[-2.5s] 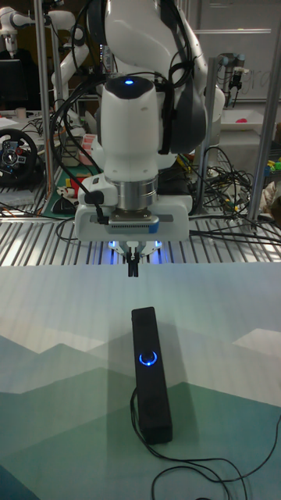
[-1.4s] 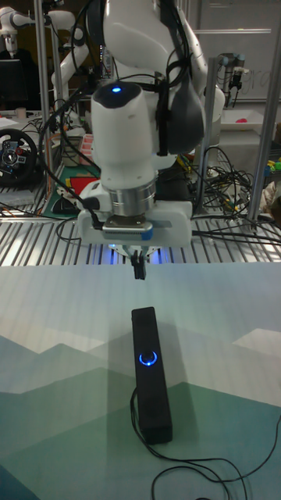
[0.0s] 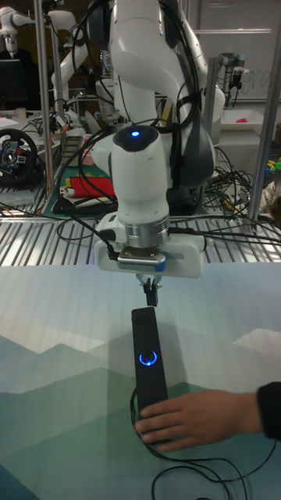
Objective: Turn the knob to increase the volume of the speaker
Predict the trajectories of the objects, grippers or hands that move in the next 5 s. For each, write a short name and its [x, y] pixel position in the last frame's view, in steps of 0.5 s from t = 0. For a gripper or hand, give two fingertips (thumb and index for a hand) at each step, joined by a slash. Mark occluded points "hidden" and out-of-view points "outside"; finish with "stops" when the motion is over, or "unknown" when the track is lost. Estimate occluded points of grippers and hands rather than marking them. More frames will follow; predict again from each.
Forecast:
black soundbar speaker: [151, 373] [153, 351] [154, 333] stops
blue-lit volume knob: [148, 357] [151, 339] [153, 325] [154, 324] stops
robot gripper: [150, 305]/[155, 306] [150, 305]/[155, 306] [151, 306]/[155, 307] [154, 305]/[159, 305] [158, 303]/[162, 304] [158, 303]/[163, 304] [155, 305]/[160, 306] [152, 307]/[157, 307] [150, 308]/[155, 308] stops
human hand: [169, 406]/[141, 413] [186, 371]/[162, 382] [198, 343]/[179, 357] [229, 341]/[205, 351] [259, 338]/[232, 345] [271, 337]/[243, 342] outside outside outside outside outside

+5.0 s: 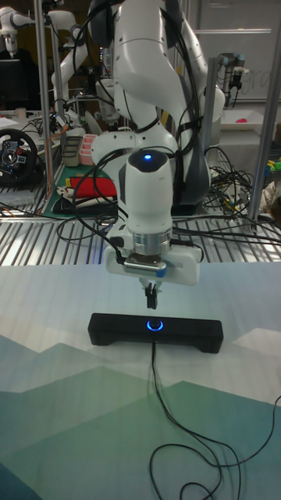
robot gripper: [149, 308]/[154, 309] [150, 310]/[156, 311] [150, 312]/[159, 314] [150, 313]/[161, 316] [144, 312]/[167, 317] [139, 311]/[173, 318] [137, 311]/[175, 319] [138, 312]/[176, 320] [138, 316]/[175, 322] [137, 319]/[175, 324] [137, 320]/[175, 325]

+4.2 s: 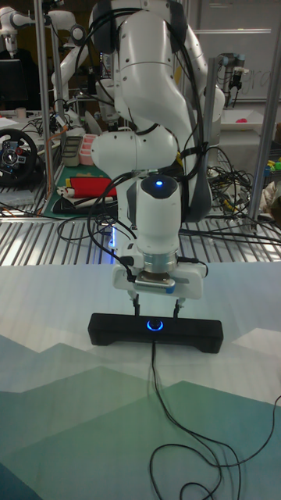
robot gripper: [137, 318]/[175, 323] [137, 319]/[175, 324] [137, 320]/[175, 325] [139, 321]/[174, 326] [141, 321]/[172, 325] [143, 322]/[169, 325] [145, 322]/[167, 325] [147, 323]/[165, 325] [149, 323]/[163, 325] stops

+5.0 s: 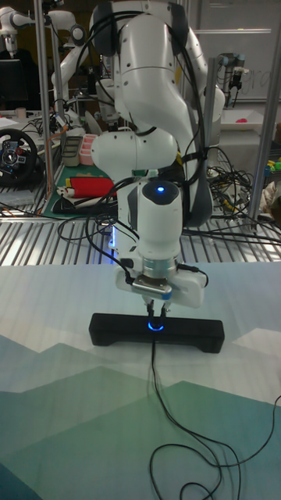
robot gripper: [151, 322]/[162, 326] [151, 322]/[162, 326] [152, 322]/[162, 326] [153, 321]/[161, 326] [153, 321]/[160, 327] [154, 320]/[160, 327] [154, 320]/[159, 327] [155, 320]/[158, 327] stops

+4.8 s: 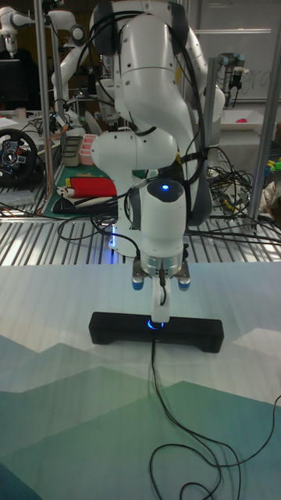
robot gripper: [156, 319]/[157, 327] [157, 319]/[157, 327] [158, 319]/[156, 326] [158, 319]/[156, 326] [159, 319]/[156, 326] [160, 317]/[155, 328] [161, 314]/[153, 332] [163, 312]/[152, 335] [163, 308]/[157, 332] [161, 303]/[165, 327] [158, 300]/[170, 323]

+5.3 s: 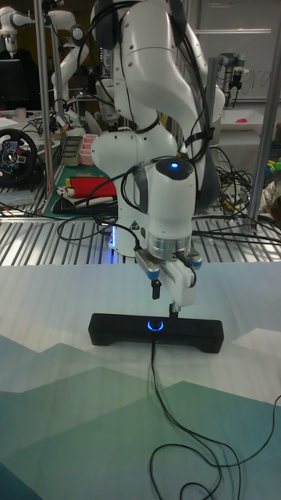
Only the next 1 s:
robot gripper: [156, 299]/[173, 320] [152, 295]/[175, 316] [148, 292]/[177, 312]

